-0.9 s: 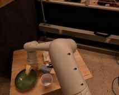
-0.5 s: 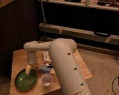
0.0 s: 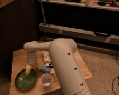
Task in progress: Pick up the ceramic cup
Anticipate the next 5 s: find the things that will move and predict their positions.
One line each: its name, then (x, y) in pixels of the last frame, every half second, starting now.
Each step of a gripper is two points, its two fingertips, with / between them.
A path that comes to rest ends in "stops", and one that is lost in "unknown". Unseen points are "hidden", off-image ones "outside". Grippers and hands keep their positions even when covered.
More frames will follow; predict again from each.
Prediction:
robot's right gripper: (27, 74)/(36, 67) (27, 74)/(36, 67) (27, 74)/(36, 67) (27, 74)/(37, 66) (27, 71)/(38, 61) (35, 67)/(48, 57) (46, 71)/(59, 62) (48, 73)/(60, 67) (49, 75)/(60, 69) (47, 76)/(58, 69) (45, 77)/(56, 70)

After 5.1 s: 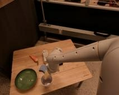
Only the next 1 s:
pale ceramic cup: (47, 80) (45, 79) (43, 77)
robot's right gripper: (45, 77)/(56, 70) (49, 76)/(53, 73) (48, 73)/(49, 73)

